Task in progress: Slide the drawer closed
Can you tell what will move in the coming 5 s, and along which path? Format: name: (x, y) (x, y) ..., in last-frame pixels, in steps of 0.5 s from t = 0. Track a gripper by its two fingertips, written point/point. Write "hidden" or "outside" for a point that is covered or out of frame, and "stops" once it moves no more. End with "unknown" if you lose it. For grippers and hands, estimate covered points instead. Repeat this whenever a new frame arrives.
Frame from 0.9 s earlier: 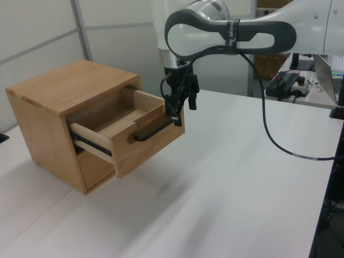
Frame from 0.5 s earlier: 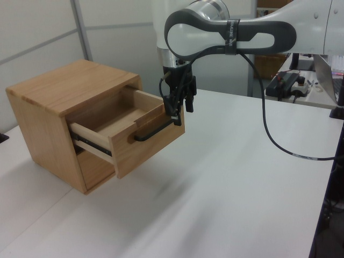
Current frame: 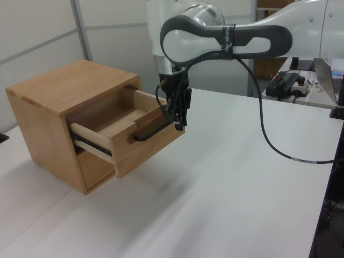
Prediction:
wooden drawer with black handle: (130, 129) (129, 129) (123, 126) (114, 121) (106, 118) stops
gripper: (183, 125)/(179, 130) (171, 136)/(171, 136) (156, 130)/(156, 130) (142, 125)/(141, 125) (127, 109)/(127, 109) (125, 107)/(125, 107) (148, 114)/(147, 114) (176, 117)/(176, 117) (188, 110)/(180, 117) (191, 105)/(176, 118) (192, 105)/(176, 118)

